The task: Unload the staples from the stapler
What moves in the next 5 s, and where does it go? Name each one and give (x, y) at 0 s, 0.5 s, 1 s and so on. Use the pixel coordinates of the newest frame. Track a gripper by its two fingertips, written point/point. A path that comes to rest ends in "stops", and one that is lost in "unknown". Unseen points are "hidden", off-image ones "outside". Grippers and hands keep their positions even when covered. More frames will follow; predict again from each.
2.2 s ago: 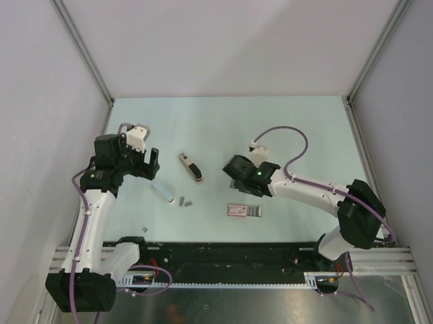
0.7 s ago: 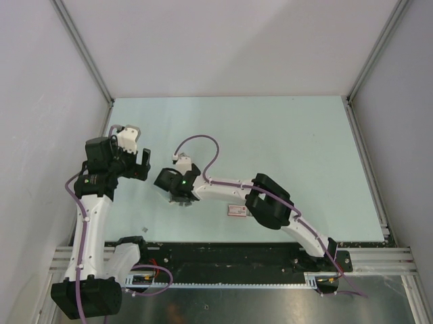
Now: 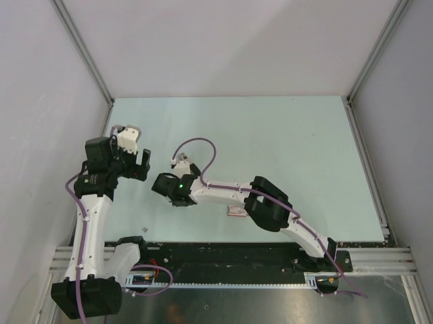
robot's right gripper: (181, 200)/(186, 200) (184, 200)/(186, 200) (186, 198)/(188, 197) (216, 190)/(218, 190) (242, 206)/(244, 206) (249, 206)/(251, 206) (247, 209)/(250, 210) (250, 211)/(252, 212) (249, 212)/(251, 212) (250, 212)/(252, 212) (246, 211)/(255, 212)

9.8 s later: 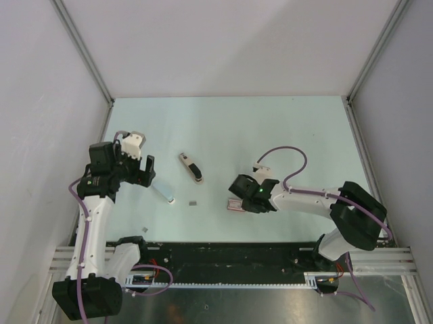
robot's left gripper: (133, 166)/(154, 173) (133, 166)/(154, 173) (132, 166)/(154, 173) (132, 166)/(154, 173) (132, 166)/(154, 173) (156, 171)/(173, 187) (187, 194)/(192, 213) (193, 192)/(197, 209) (193, 194)/(196, 207) (195, 197)/(196, 203) (194, 199)/(195, 200)
robot's right gripper: (248, 206)/(250, 206) (249, 210)/(249, 210) (251, 215)/(251, 215) (251, 209)/(251, 209) (237, 208)/(238, 208) (212, 197)/(217, 195) (225, 186)/(239, 183) (230, 178)/(238, 177) (230, 178)/(236, 177) (232, 177)/(235, 177) (233, 174)/(236, 174)

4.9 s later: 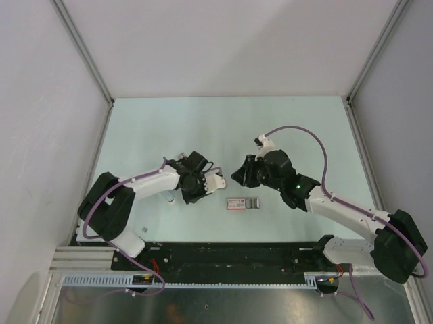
short grey staple strip: hidden hidden hidden (202, 184) (202, 184) hidden hidden hidden (212, 218) hidden hidden
robot's left gripper: (195, 199)/(195, 201) (202, 184)/(203, 186) (212, 192)/(211, 195) (206, 187)/(205, 190) (204, 185)/(203, 187) (204, 220)/(203, 222) (212, 219)/(211, 221) (219, 212)/(216, 227) (197, 158)/(203, 180) (167, 154)/(181, 170) (168, 157)/(183, 174)
robot's right gripper: (232, 175)/(236, 175) (236, 170)/(239, 170) (233, 168)/(237, 167) (230, 166)/(234, 163) (225, 166)/(229, 162) (233, 164)/(238, 163) (239, 165)/(245, 164) (239, 167)/(247, 165) (219, 186)/(229, 182) (204, 220)/(212, 212) (207, 222)/(213, 214)

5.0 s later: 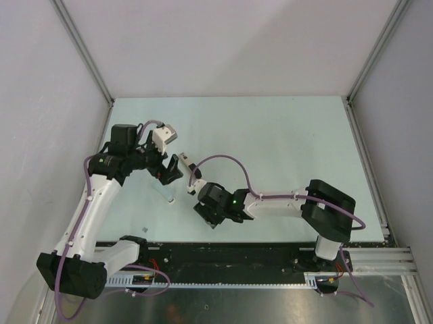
robot's left gripper: (168, 157)/(183, 174) (168, 159)/(183, 175) (168, 162)/(183, 178) (169, 162)/(183, 178) (169, 164)/(182, 179) stops
robot's right gripper: (207, 222)/(214, 214) (211, 221)/(215, 216) (212, 219)/(213, 218) (220, 202)/(222, 201) (243, 195)/(245, 194) (253, 199)/(255, 199) stops

